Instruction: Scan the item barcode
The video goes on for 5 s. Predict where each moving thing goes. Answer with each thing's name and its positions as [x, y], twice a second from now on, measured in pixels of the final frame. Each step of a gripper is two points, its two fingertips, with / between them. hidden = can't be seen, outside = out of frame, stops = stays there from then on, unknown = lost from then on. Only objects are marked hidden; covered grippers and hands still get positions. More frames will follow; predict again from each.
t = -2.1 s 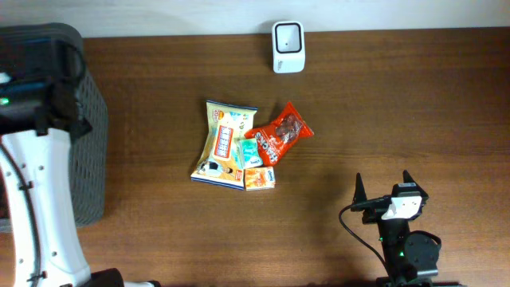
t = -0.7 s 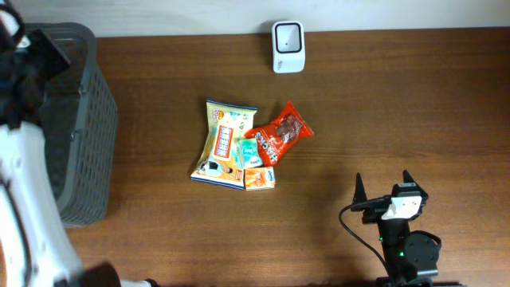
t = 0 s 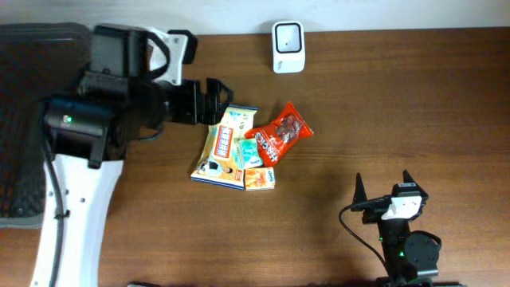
red snack bag: [279, 134] [279, 134] [279, 134] [279, 134] [277, 134] [308, 135] [316, 145] [293, 153] [284, 154] [286, 154] [301, 152]
robot's left gripper: [184, 91]/[228, 94] [165, 110]/[212, 113] [180, 113]/[224, 115] [179, 115]/[222, 117] [178, 114]/[222, 116] [177, 114]/[221, 116] [172, 113]/[217, 116] stops
robot's right gripper: [360, 175]/[403, 172] [347, 178]/[389, 160] [345, 140]/[385, 126] [302, 121]/[326, 129] [289, 127]/[305, 132] [302, 130]/[302, 130] [325, 124]/[325, 124] [266, 134]/[279, 130] [312, 130]/[313, 130] [295, 147]/[295, 147] [316, 131]/[316, 131]

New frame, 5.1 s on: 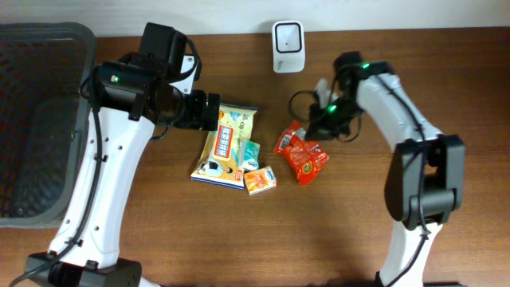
red snack bag: [302, 152] [295, 136] [302, 136] [305, 138] [308, 143] [311, 145] [314, 147] [317, 146] [333, 143] [331, 145] [296, 146]
robot's left gripper: [170, 114]/[215, 117] [170, 115]/[215, 118] [170, 116]/[215, 118] [170, 116]/[214, 119] [170, 115]/[215, 118] [178, 117]/[221, 119] [189, 126]/[229, 127] stops
robot's right gripper: [304, 144]/[304, 144] [287, 140]/[287, 140] [288, 125]/[288, 125] [311, 122]/[311, 122] [317, 149]/[317, 149] [328, 126]/[364, 129] [323, 135]/[348, 136] [316, 147]/[327, 147] [331, 139]/[332, 139] [331, 134]/[331, 134] [296, 144]/[303, 143]

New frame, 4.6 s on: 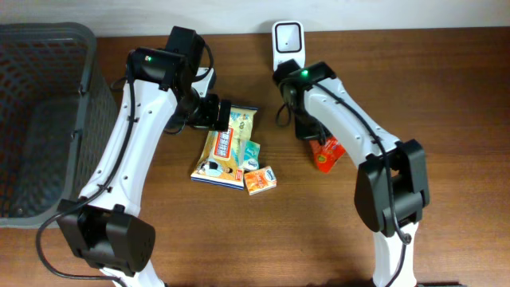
red snack bag: [325, 146] [288, 146] [288, 146] [288, 146] [289, 147] [247, 119] [275, 121] [288, 132] [290, 134] [282, 123] [273, 109]
robot's left gripper: [186, 125]/[226, 127] [186, 126]/[226, 127] [234, 121]/[267, 126] [267, 135]/[292, 140] [281, 146]/[283, 146] [250, 101]/[250, 101] [274, 119]/[278, 121] [265, 121]/[289, 132] [271, 148]/[293, 148] [278, 148]/[278, 148] [233, 102]/[234, 102]
robot's right gripper: [326, 137]/[328, 137] [295, 137]/[302, 136] [362, 97]/[400, 109] [370, 96]/[407, 110] stops

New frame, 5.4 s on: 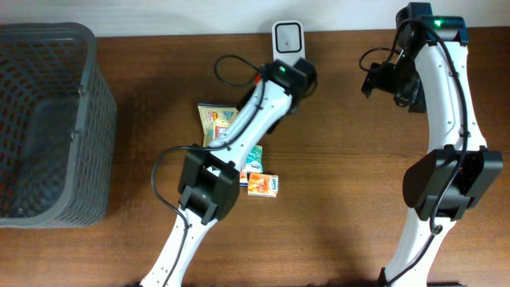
red snack bag: [265, 97] [284, 143] [284, 143] [282, 143] [319, 137] [331, 136] [309, 141] [308, 140] [305, 116] [300, 60] [338, 52]
teal tissue pack: [253, 159] [266, 182] stops
orange tissue pack: [263, 185] [264, 208] stops
robot's left gripper: [246, 120]/[246, 120] [283, 151]/[289, 158] [205, 96]/[243, 103] [188, 96]/[226, 96] [188, 96]/[226, 96] [188, 96]/[226, 96] [188, 96]/[226, 96] [188, 96]/[226, 96] [188, 95]/[226, 96] [170, 93]/[209, 89] [171, 92]/[210, 88]
robot's right gripper: [369, 97]/[407, 110] [369, 95]/[407, 108] [308, 117]/[338, 123] [284, 144]/[297, 146] [326, 126]/[328, 126] [346, 137]/[347, 137] [294, 125]/[327, 120] [305, 139]/[324, 140] [311, 140]/[311, 140] [304, 61]/[304, 61] [299, 38]/[299, 38]

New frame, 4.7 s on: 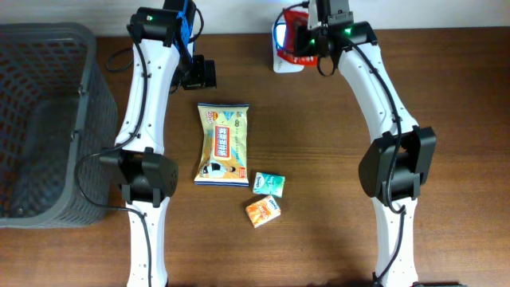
red snack bag: [298, 37] [365, 61] [433, 84] [454, 114] [475, 144] [479, 150] stops
large yellow packet: [222, 144] [222, 144] [222, 144] [222, 144] [222, 144] [222, 144] [222, 144] [222, 144] [222, 144] [222, 133] [224, 115]
robot's left gripper: [171, 92]/[209, 88] [171, 91]/[210, 87] [171, 91]/[210, 87] [171, 92]/[210, 87] [174, 87]/[214, 83] [184, 134]/[222, 132] [189, 143]/[225, 140] [193, 141]/[226, 138] [205, 149]/[218, 147] [231, 130]/[231, 130] [213, 113]/[213, 113]
robot's right gripper: [300, 39]/[300, 39] [301, 40]/[301, 40] [446, 82]/[446, 82] [467, 139]/[489, 161] [479, 115]/[508, 153] [470, 115]/[499, 151] stops

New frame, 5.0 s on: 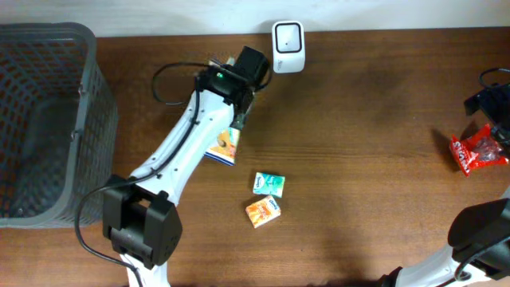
large yellow packet: [224, 115] [204, 124] [254, 152] [262, 157] [263, 157] [264, 158] [240, 139] [212, 113] [214, 118] [228, 137] [228, 137]
teal tissue pack: [269, 184] [269, 184] [280, 189] [288, 192] stops
robot's left gripper: [213, 113]/[213, 113] [207, 129]/[207, 129] [242, 141]/[267, 160] [218, 155]/[254, 157] [208, 176]/[238, 173] [239, 173]/[243, 173] [219, 159]/[219, 159] [190, 132]/[190, 132] [212, 143]/[212, 143] [239, 143]/[258, 147] [228, 128]/[228, 128]

